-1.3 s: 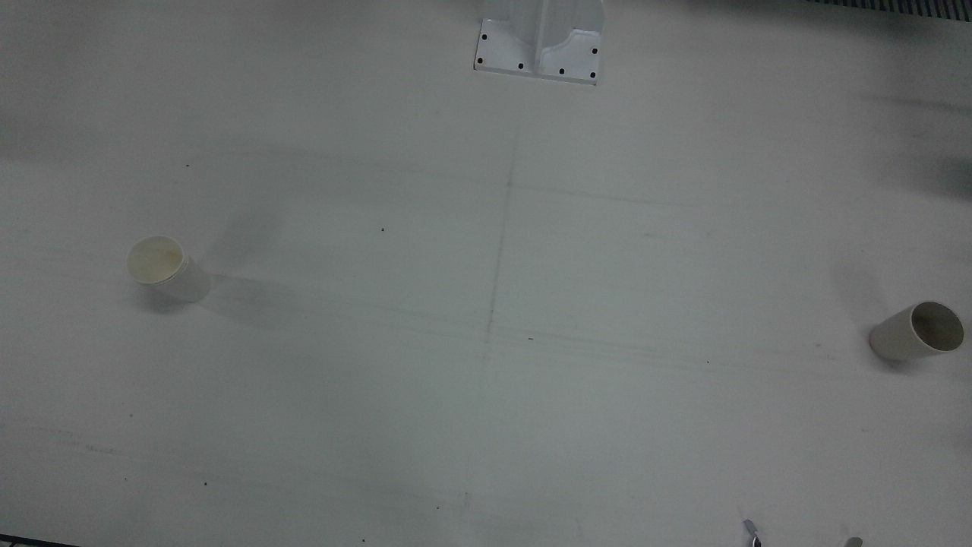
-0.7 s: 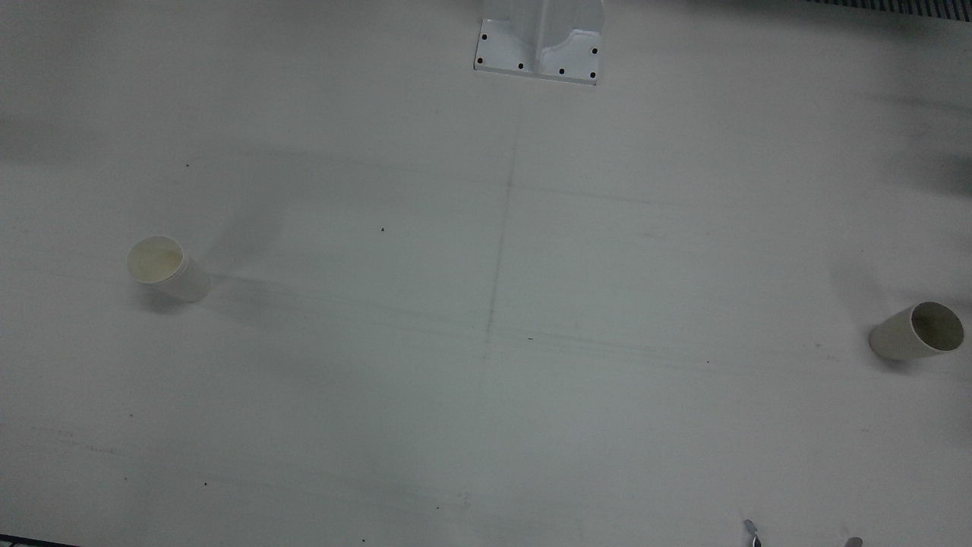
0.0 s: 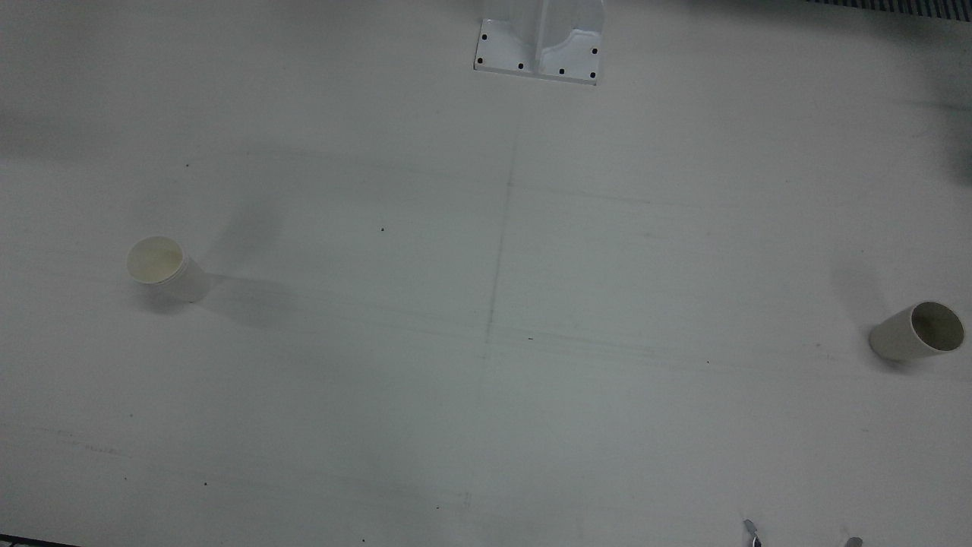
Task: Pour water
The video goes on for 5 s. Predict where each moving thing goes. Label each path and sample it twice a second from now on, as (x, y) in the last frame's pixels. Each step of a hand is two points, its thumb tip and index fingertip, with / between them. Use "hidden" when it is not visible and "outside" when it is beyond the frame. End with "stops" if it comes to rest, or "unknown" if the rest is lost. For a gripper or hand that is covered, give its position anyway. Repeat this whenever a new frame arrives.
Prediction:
right robot hand: outside outside outside outside (952, 267)/(970, 413) (947, 267)/(970, 413) (939, 266)/(970, 411) (929, 266)/(970, 410) (896, 271)/(937, 413) (887, 277)/(927, 420) (888, 282)/(928, 420)

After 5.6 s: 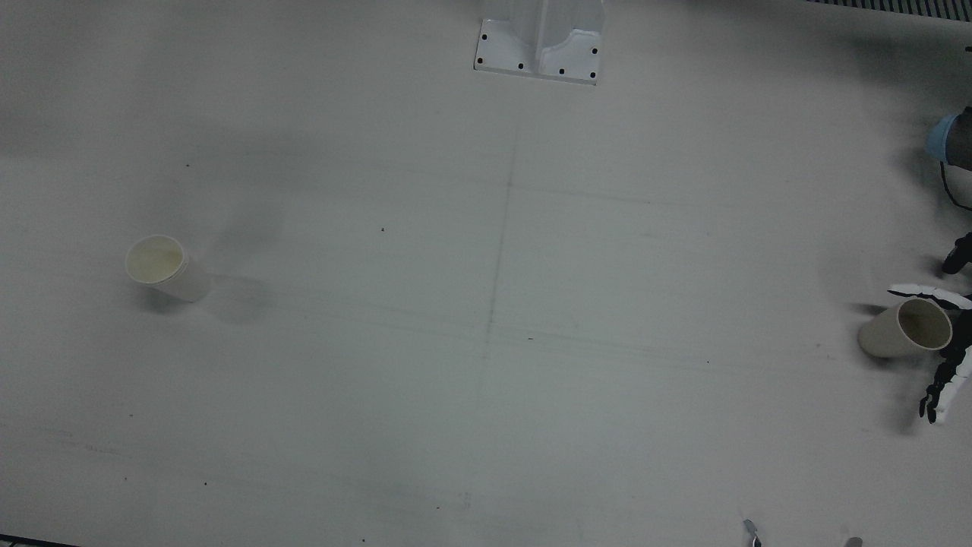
right robot hand: (889, 289)/(930, 419) (887, 298)/(909, 402) (889, 301)/(903, 386) (891, 298)/(901, 374) (893, 295)/(899, 363) (891, 298)/(898, 360) (889, 302)/(899, 358) (889, 307)/(905, 356) stops

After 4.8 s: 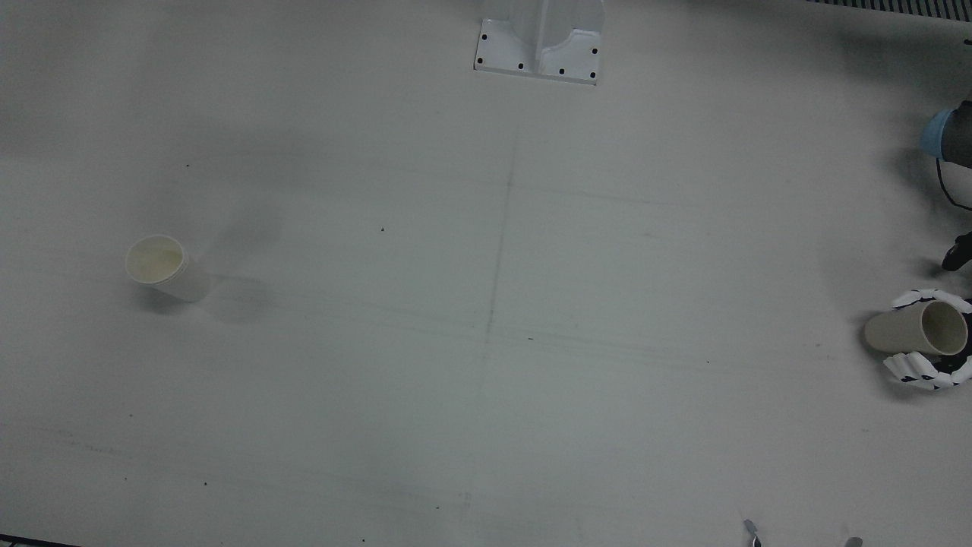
beige plastic cup: (917, 328) (920, 331) (925, 334) (945, 330) (953, 329) stops
left robot hand: outside outside outside outside outside outside outside outside (26, 243)/(0, 349) (56, 239)/(2, 347) (91, 235)/(5, 345)
right robot hand: (893, 305)/(910, 354) (895, 308)/(913, 358) (899, 310)/(918, 361) (915, 307)/(940, 358) stops

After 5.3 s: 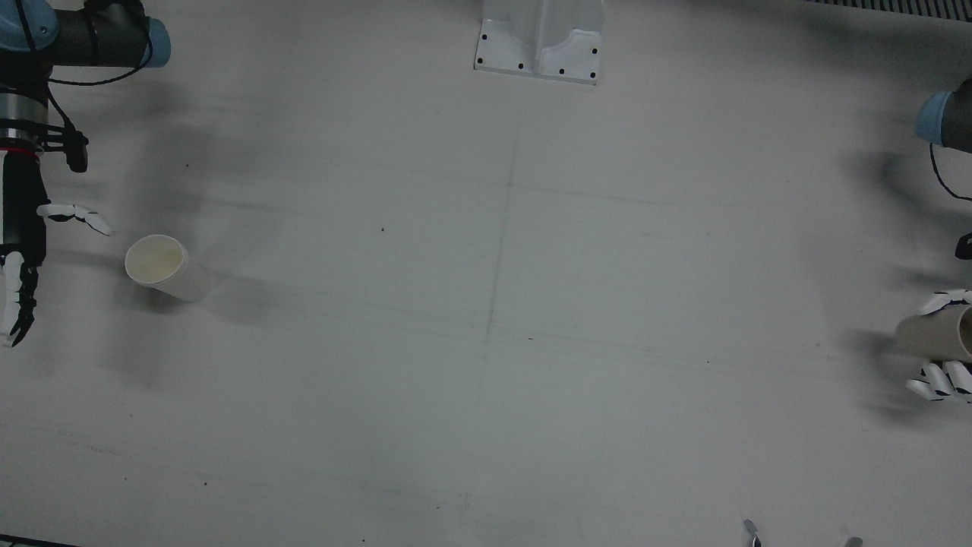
left robot hand: (111, 232)/(6, 343) (136, 228)/(41, 338) (160, 224)/(74, 334) (172, 235)/(90, 343) (183, 245)/(106, 353) (191, 251)/(121, 358) (195, 252)/(134, 355) (198, 252)/(146, 353) (198, 257)/(160, 341) (196, 262)/(175, 327) (174, 269)/(160, 322)
right robot hand: (920, 311)/(946, 363) (922, 311)/(947, 363) (924, 312)/(948, 363) (927, 312)/(951, 364) (929, 313)/(955, 364) (931, 313)/(957, 365) (931, 313)/(958, 365) (931, 313)/(960, 365) stops

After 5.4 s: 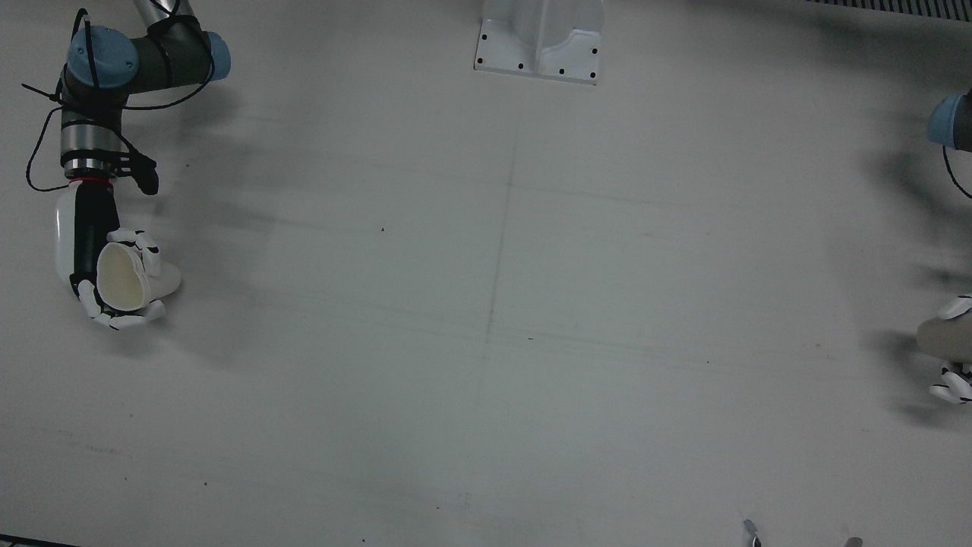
white paper cup: (135, 277) (77, 287) (24, 296) hidden hidden hidden (105, 257) (148, 239) (225, 209) (243, 217) (261, 224)
beige plastic cup: (970, 339) (955, 342) (939, 346) (905, 359) (831, 339) (729, 301) (599, 246) (515, 229) (475, 244) (458, 258) (440, 271)
left robot hand: (155, 273)/(146, 319) (99, 283)/(97, 327) (49, 292)/(52, 334) outside outside outside (147, 249)/(131, 307) (190, 235)/(176, 287) (266, 212)/(257, 255) (280, 220)/(274, 264) (295, 229)/(290, 273)
right robot hand: (939, 316)/(969, 368) (925, 319)/(951, 372) (910, 323)/(931, 376) (873, 332)/(893, 388) (800, 309)/(816, 367) (700, 271)/(710, 327) (574, 218)/(574, 271) (494, 201)/(488, 252) (455, 216)/(448, 267) (437, 230)/(430, 283) (419, 244)/(411, 298)

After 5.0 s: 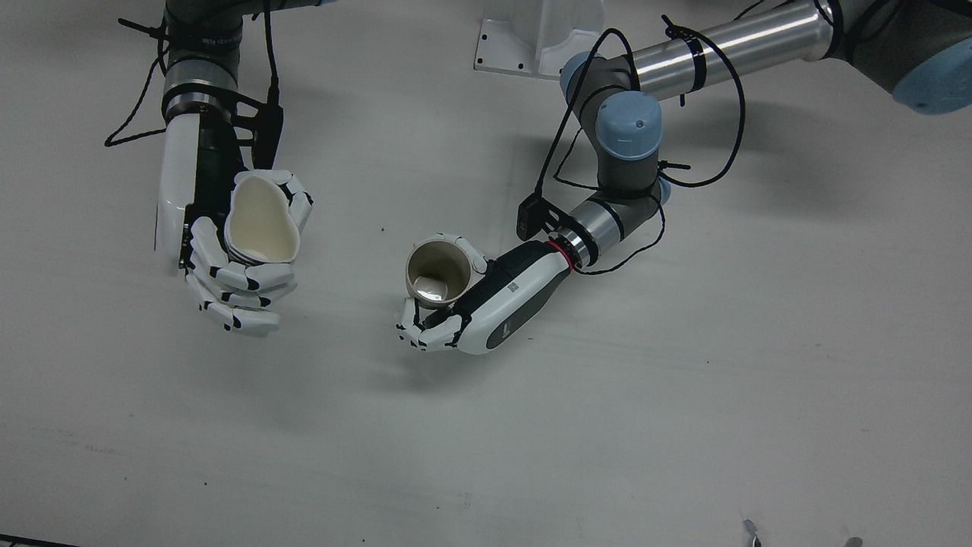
white paper cup: (263, 225) (274, 203) (286, 180) (258, 174) (205, 177) (186, 189) (207, 210) (206, 238) (105, 236) (102, 273) (100, 304)
beige plastic cup: (439, 272) (431, 269) (422, 266) (420, 266) (423, 270) (425, 276) (428, 284) (428, 284) (437, 279) (555, 339) (652, 389)
left robot hand: (296, 229)/(292, 273) (316, 202)/(316, 254) (335, 175)/(341, 234) (314, 168)/(317, 232) (266, 174)/(260, 240) (246, 187)/(238, 255) (258, 208)/(257, 280) (258, 234)/(251, 313) (164, 231)/(117, 316) outside outside
right robot hand: (418, 245)/(410, 299) (410, 240)/(401, 296) (402, 236)/(392, 293) (401, 236)/(390, 294) (403, 239)/(392, 297) (405, 244)/(394, 304) (407, 252)/(396, 313) (407, 252)/(396, 312) (415, 247)/(404, 308) (525, 307)/(528, 368) (615, 357)/(630, 418)

